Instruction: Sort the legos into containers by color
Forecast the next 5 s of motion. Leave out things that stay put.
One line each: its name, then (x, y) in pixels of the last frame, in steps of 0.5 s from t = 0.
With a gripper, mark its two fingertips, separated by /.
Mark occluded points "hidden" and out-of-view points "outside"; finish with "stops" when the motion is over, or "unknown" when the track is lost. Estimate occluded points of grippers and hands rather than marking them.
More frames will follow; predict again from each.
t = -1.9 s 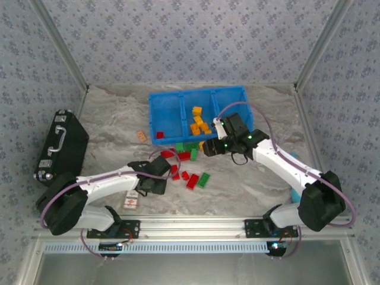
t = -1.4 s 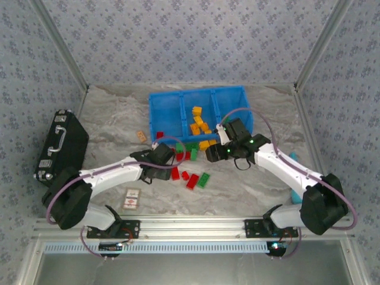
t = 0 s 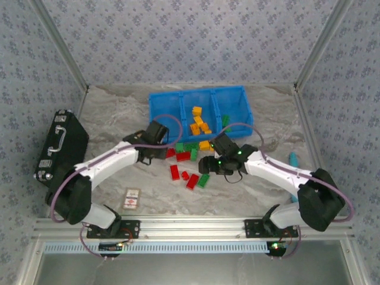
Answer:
green lego brick: (204, 180) (204, 180) (205, 181) (206, 182) (213, 176) (224, 149) (233, 125) (237, 124) stops
robot's left gripper: (156, 150)/(162, 151) (161, 113)/(167, 114) (159, 107)/(171, 109) (151, 95)/(165, 97) (148, 107)/(162, 110) (155, 144)/(168, 148) (170, 168)/(184, 174) (182, 177)/(196, 183) (188, 179)/(202, 185) (188, 182)/(199, 187) (189, 183)/(196, 186)
robot's right gripper: (202, 169)/(217, 170) (198, 174)/(213, 175) (198, 176)/(213, 177) (203, 178)/(214, 179) (209, 175)/(215, 176) (220, 143)/(226, 144) (229, 116)/(235, 117) (230, 114)/(241, 114) (226, 108)/(241, 108) (228, 107)/(244, 105) (234, 108)/(250, 106)

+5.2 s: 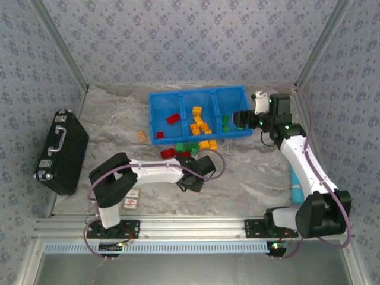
red lego brick: (194, 185) hidden hidden (169, 131) stops
red lego brick: (183, 156) (183, 156) (183, 156) (183, 156) (183, 156) (183, 156) (183, 156) (185, 156) (188, 157) (190, 159) (190, 162)
robot's left gripper: (189, 182)/(196, 185) (176, 131)/(183, 132) (165, 118)/(172, 120) (159, 117)/(171, 119) (148, 106)/(164, 110) (141, 124)/(157, 130) (136, 128)/(153, 134) (133, 131)/(150, 137) stops
robot's right gripper: (234, 115)/(249, 113) (227, 136)/(241, 134) (211, 155)/(224, 152) (204, 154)/(218, 152) (190, 153)/(203, 151) (187, 151)/(199, 149) (189, 155)/(199, 153) (191, 153)/(198, 152) (195, 155)/(200, 154) (197, 156)/(203, 155) (197, 160)/(204, 158)

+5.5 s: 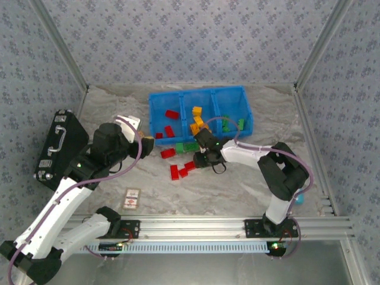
green lego brick: hidden hidden hidden (206, 162) hidden hidden hidden hidden (233, 122) stops
robot's left gripper: (134, 132)/(151, 138) (134, 132)/(151, 138) (134, 132)/(151, 139) (135, 132)/(152, 138) (136, 132)/(153, 138) (155, 146)/(168, 157) (181, 156)/(190, 168) (195, 158)/(202, 171) (196, 158)/(202, 170) (194, 162)/(199, 171) (194, 160)/(198, 166)
robot's right gripper: (198, 163)/(206, 161) (201, 165)/(209, 163) (200, 163)/(209, 161) (204, 161)/(209, 160) (207, 159)/(212, 159) (225, 126)/(229, 126) (229, 114)/(234, 115) (226, 107)/(235, 107) (227, 103)/(237, 103) (231, 100)/(241, 100) (229, 128)/(242, 127)

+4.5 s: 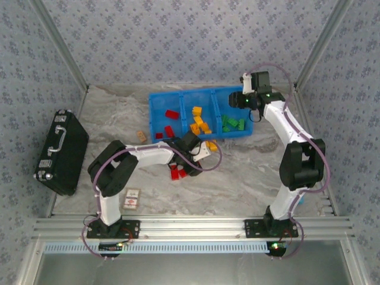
red lego brick: hidden hidden (180, 115) (173, 117) (168, 118) stops
robot's left gripper: (194, 162)/(199, 171) (194, 161)/(198, 166) (181, 115)/(186, 119) (170, 108)/(178, 111) (165, 105)/(174, 108) (154, 103)/(165, 106) (151, 105)/(163, 108) (144, 117)/(156, 120) (130, 133)/(144, 137) (130, 147)/(144, 150) (148, 170)/(161, 174)
robot's right gripper: (231, 100)/(241, 100) (229, 127)/(242, 126) (203, 165)/(215, 158) (177, 171)/(189, 162) (176, 179)/(187, 169) (181, 177)/(190, 169) (179, 173)/(186, 167) (183, 170)/(188, 165) (173, 130)/(178, 126) (165, 124)/(170, 120) (163, 124)/(169, 120)

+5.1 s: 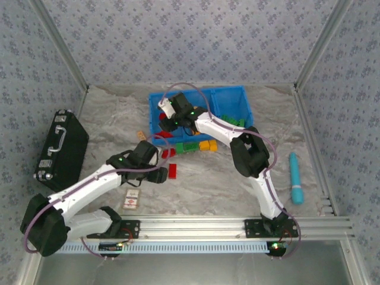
red lego brick: (172, 171) (172, 171) (172, 171) hidden hidden (181, 169) (179, 169) (176, 170) (172, 161) hidden (178, 119)
robot's left gripper: (150, 172)/(164, 175) (157, 173)/(171, 175) (162, 173)/(176, 175) (171, 167)/(184, 169) (173, 166)/(186, 168) (172, 166)/(185, 164) (172, 168)/(183, 165) (173, 168)/(179, 166) (170, 130)/(176, 129) (168, 114)/(174, 113) (165, 107)/(177, 107)
robot's right gripper: (163, 125)/(169, 119) (161, 124)/(168, 118) (177, 114)/(187, 107) (202, 107)/(213, 102) (207, 107)/(218, 103) (208, 108)/(219, 103) (209, 109)/(220, 105) (209, 109)/(221, 105) (211, 115)/(222, 110) (211, 138)/(222, 134) (212, 151)/(223, 148)

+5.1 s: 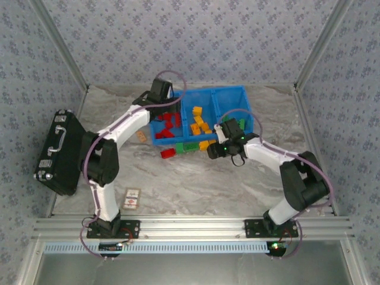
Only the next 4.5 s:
yellow lego brick: (213, 145) hidden hidden hidden hidden hidden hidden (199, 125) stops
robot's left gripper: (164, 104)/(176, 104) (156, 96)/(170, 97) (150, 98)/(166, 98) (148, 104)/(163, 104) (143, 109)/(159, 109) (133, 111)/(148, 110) stops
robot's right gripper: (211, 152)/(222, 149) (209, 149)/(220, 145) (209, 150)/(219, 147) (211, 148)/(217, 146) (204, 127)/(211, 125) (200, 116)/(207, 115) (199, 115)/(207, 113) (197, 114)/(206, 113) (196, 136)/(208, 132) (200, 152)/(214, 149)

